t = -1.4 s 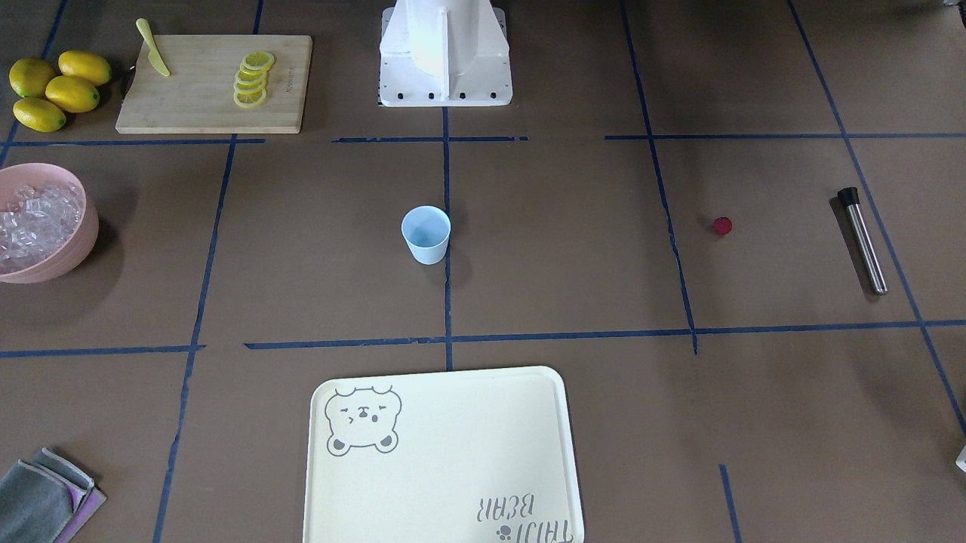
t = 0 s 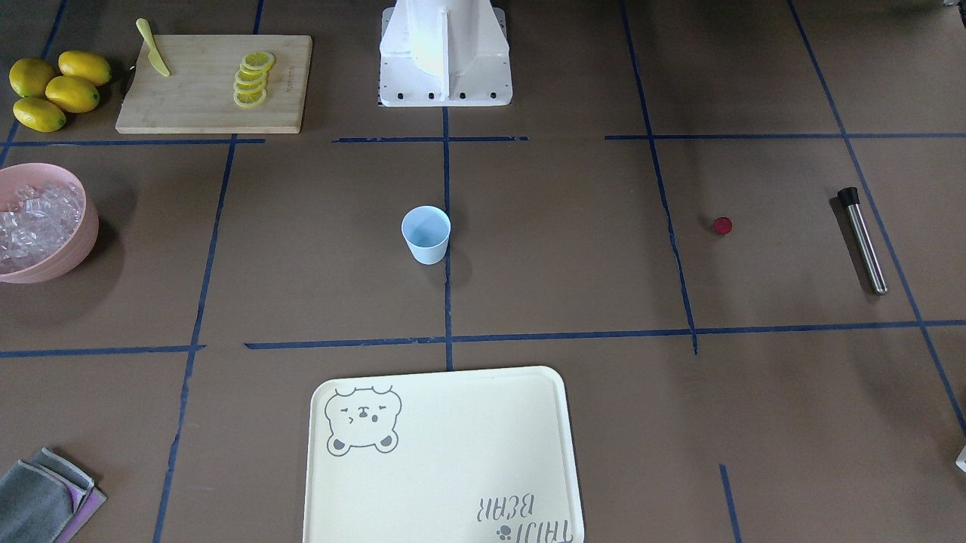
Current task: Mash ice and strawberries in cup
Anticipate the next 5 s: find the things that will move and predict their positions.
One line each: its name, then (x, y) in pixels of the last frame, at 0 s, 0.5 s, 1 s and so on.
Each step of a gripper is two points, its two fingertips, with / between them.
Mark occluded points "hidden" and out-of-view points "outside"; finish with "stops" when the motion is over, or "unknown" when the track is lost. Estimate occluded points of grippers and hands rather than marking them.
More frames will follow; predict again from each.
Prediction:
clear ice cube: (42, 207) (42, 207) (42, 207) (42, 207) (42, 207) (42, 207) (42, 207) (42, 207) (42, 207) (113, 209) (247, 212)
robot's right gripper: outside outside outside (5, 220)/outside (48, 219)/(6, 204) (59, 214)/(18, 198) (59, 215)/(22, 200) (52, 215)/(29, 205) (49, 212)/(34, 206) (64, 200)/(49, 196) (184, 206)/(171, 204)

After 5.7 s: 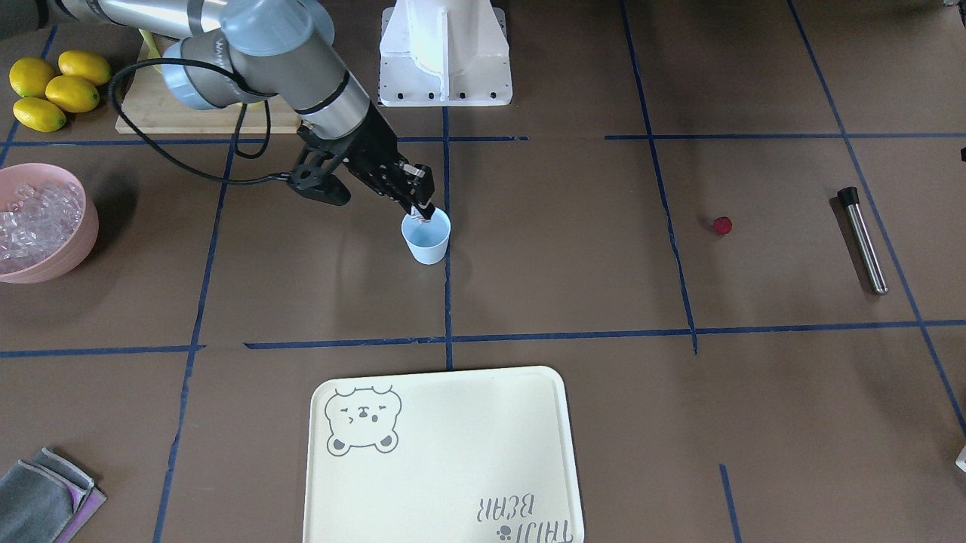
robot's right gripper: (427, 218)/(414, 215) (451, 219)/(438, 216) (442, 223)/(428, 220) (438, 226)/(403, 216) (293, 222)/(256, 213) (98, 205)/(50, 209) (46, 206)/outside (41, 214)/outside (39, 219)/outside (47, 222)/outside (50, 224)/(3, 245)

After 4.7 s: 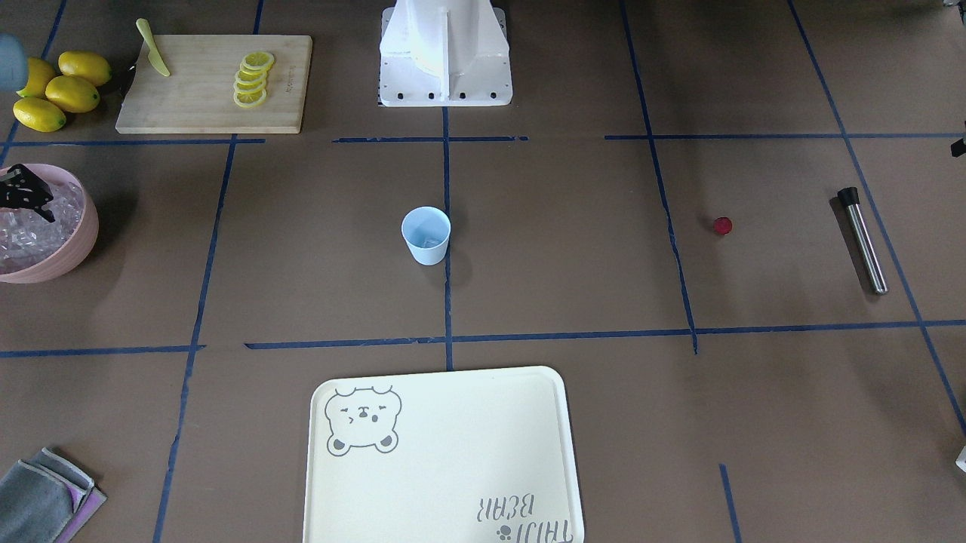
clear ice cube: (27, 234) (27, 234) (27, 231) (88, 225) (166, 220) hidden hidden hidden hidden (427, 241) (427, 241)
robot's right gripper: (51, 222)/outside (46, 228)/(10, 243) (37, 232)/(23, 238) (63, 221)/(48, 227) (196, 216)/(183, 220) (378, 221)/(366, 221) (432, 223)/(420, 223) (444, 220)/(410, 219) (432, 213)/(386, 213) (252, 207)/(201, 210) (70, 200)/(11, 212)

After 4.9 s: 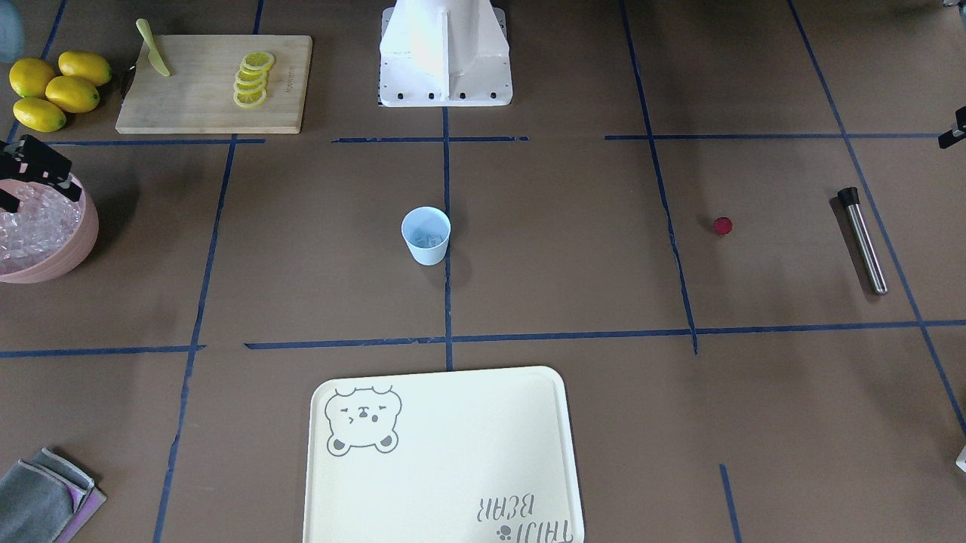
clear ice cube: (21, 220) (21, 220) (21, 220) (21, 220) (21, 220) (21, 220) (22, 219) (164, 212) (304, 217) (422, 229) (427, 229)
robot's right gripper: (81, 200)/(24, 211) (34, 205)/outside (27, 212)/outside (41, 215)/outside (37, 216)/outside (23, 222)/(4, 225) (64, 222)/(49, 225) (232, 214)/(220, 216) (387, 223)/(375, 223) (441, 234)/(429, 233) (442, 234)/(430, 233)

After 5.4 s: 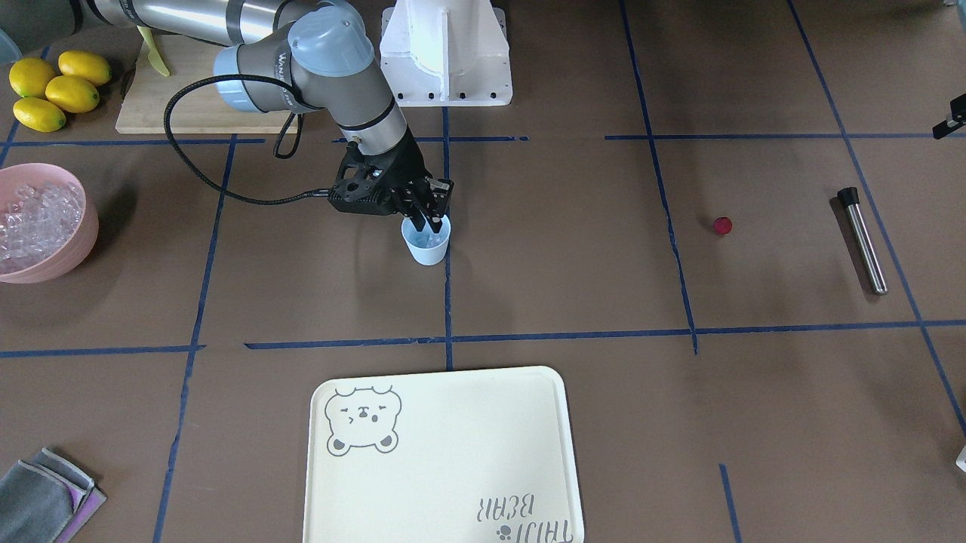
red strawberry: (723, 226) (723, 226) (723, 226) (723, 226) (723, 226) (723, 226) (723, 226) (723, 226) (723, 226) (723, 226) (659, 220)
robot's left gripper: outside/(936, 136) outside/(937, 142) (928, 181)/(882, 162) (836, 209)/(788, 200) (767, 220)/(718, 216) (745, 220)/(696, 217) (743, 221)/(695, 219) (744, 225)/(696, 223) (745, 227)/(699, 225) (737, 229)/(705, 228) (710, 230)/(694, 229)
robot's right gripper: (439, 233)/(425, 232) (426, 219)/(385, 216) (249, 202)/(200, 201) (93, 203)/(37, 209) (68, 204)/(8, 212) stops

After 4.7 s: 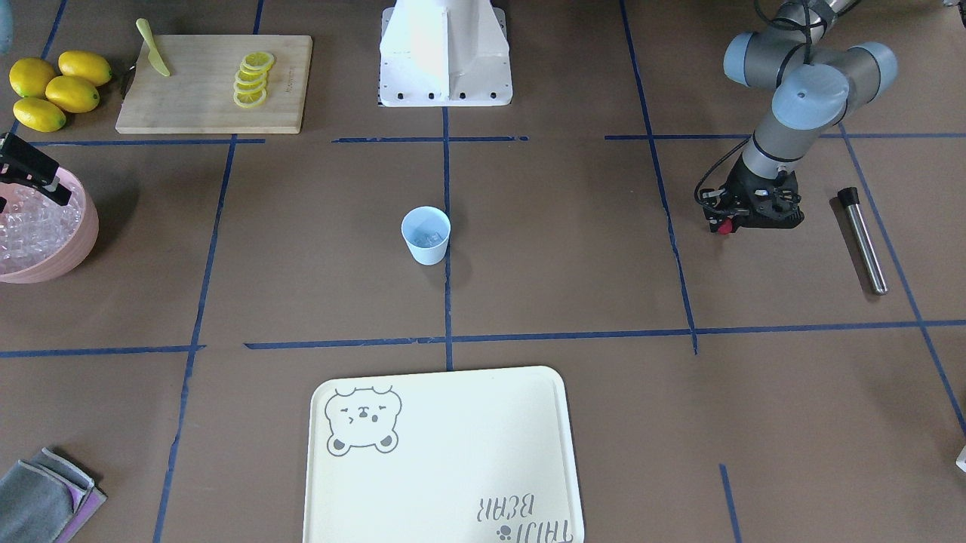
red strawberry: (723, 226) (628, 217) (534, 208) (453, 202) (436, 210) (427, 233) stops
robot's left gripper: (729, 229)/(710, 229) (685, 233)/(669, 232) (524, 210)/(508, 208) (450, 208)/(434, 204) (435, 216)/(419, 211) (447, 226)/(413, 216) (479, 219)/(436, 204) (649, 218)/(609, 205) (858, 239)/(817, 226) (910, 245)/(869, 241) (919, 254)/(878, 252)

